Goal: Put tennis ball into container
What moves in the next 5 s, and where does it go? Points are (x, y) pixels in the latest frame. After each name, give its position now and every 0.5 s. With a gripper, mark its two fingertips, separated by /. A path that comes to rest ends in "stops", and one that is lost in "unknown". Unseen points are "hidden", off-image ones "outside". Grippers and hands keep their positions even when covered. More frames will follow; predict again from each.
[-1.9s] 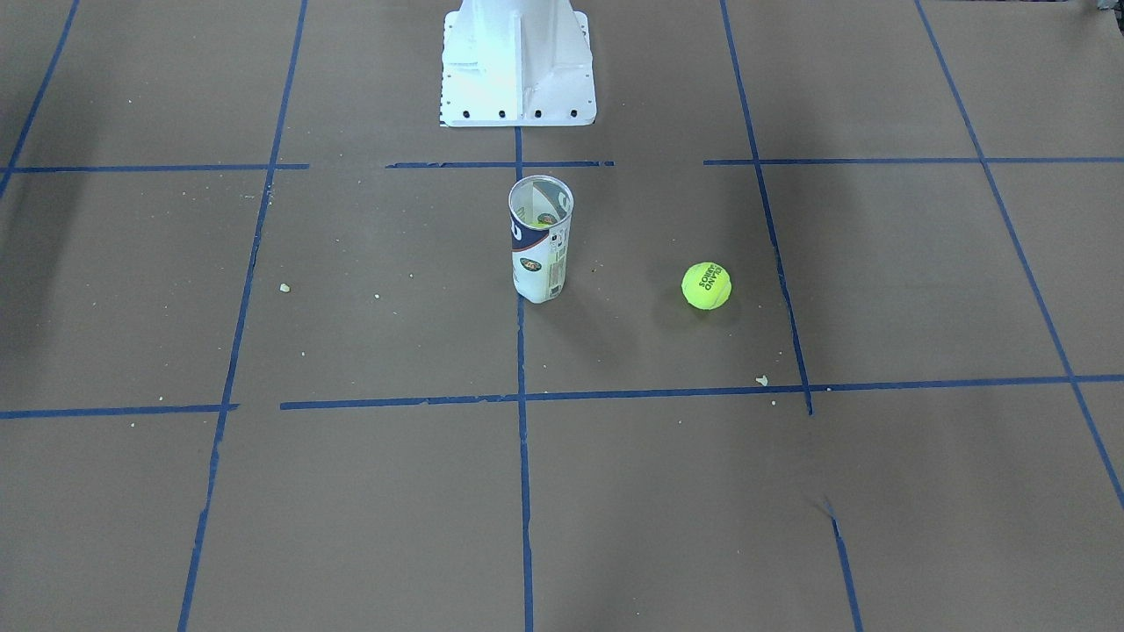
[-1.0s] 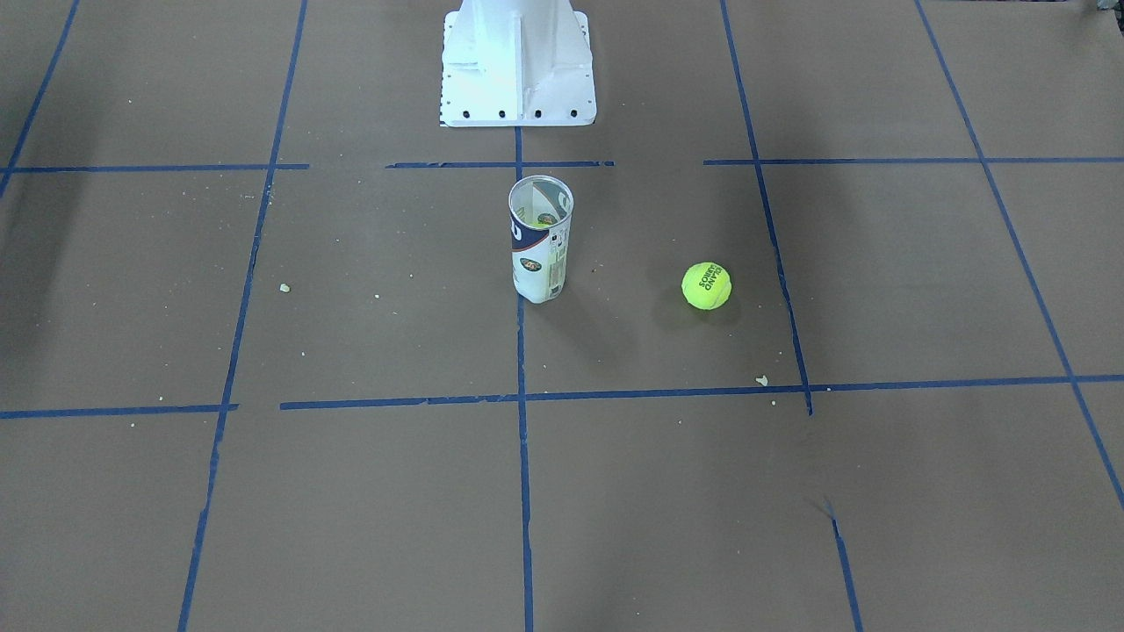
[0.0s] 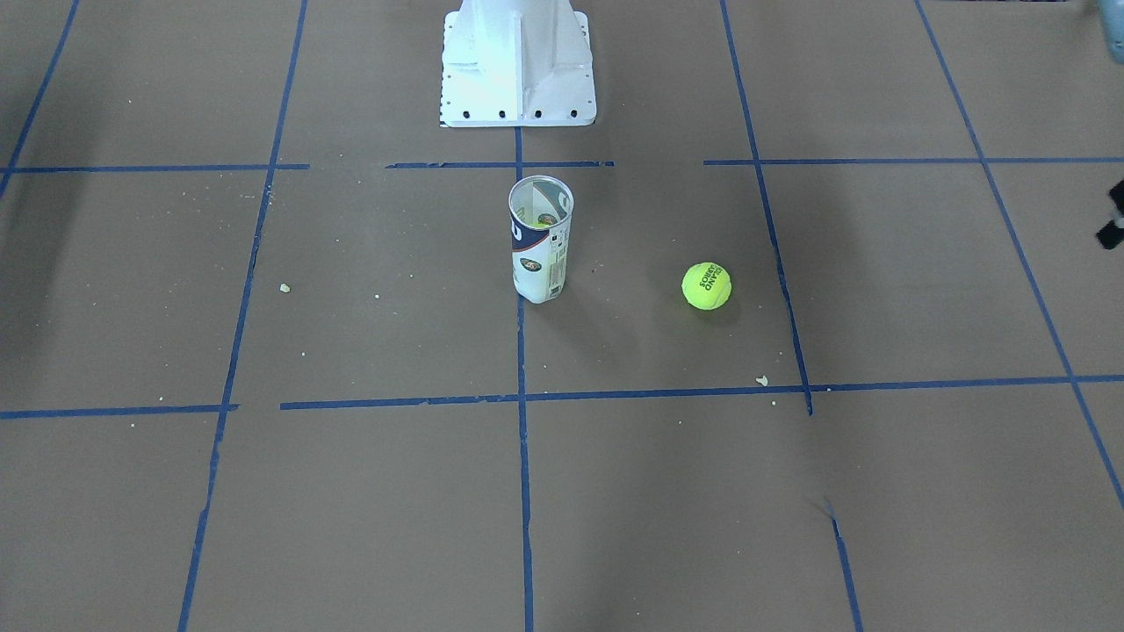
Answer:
yellow tennis ball: (706, 286) (706, 286) (706, 286) (706, 286) (706, 286) (706, 286) (705, 285) (705, 284) (713, 272) (747, 226) (730, 189)
robot's left gripper: outside/(1104, 246) (956, 264)/(886, 263) (820, 262)/(755, 262) (762, 275)/(702, 280) (738, 279)/(681, 286) (728, 280)/(672, 287) (731, 285)/(675, 292) (730, 287)/(679, 294) (725, 282)/(685, 286) (765, 239)/(720, 246) (752, 179)/(703, 186)

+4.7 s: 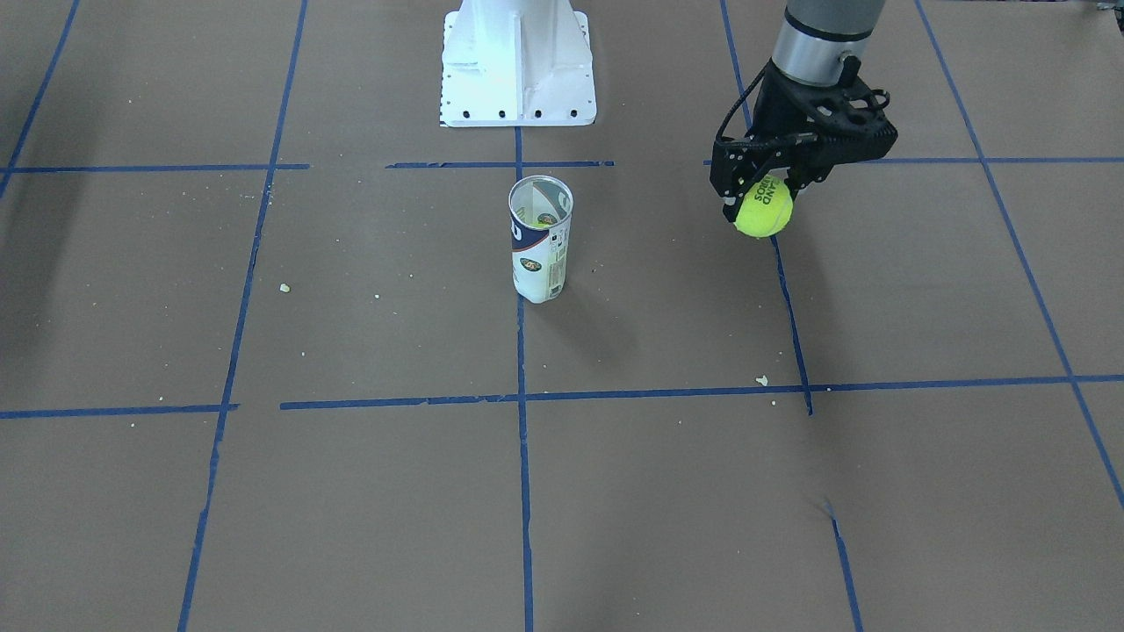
yellow tennis ball: (762, 207) (706, 175) (652, 158) (600, 170) (548, 182) (540, 193) (540, 203) (541, 212) stops
robot's left gripper: (777, 214)/(730, 221) (726, 165)/(677, 172) (640, 177)/(591, 187) (566, 188)/(517, 203) (558, 187)/(510, 201) (565, 182)/(505, 200) (572, 178)/(503, 198) (616, 174)/(547, 190) (804, 222)/(724, 227) outside/(1034, 254) outside

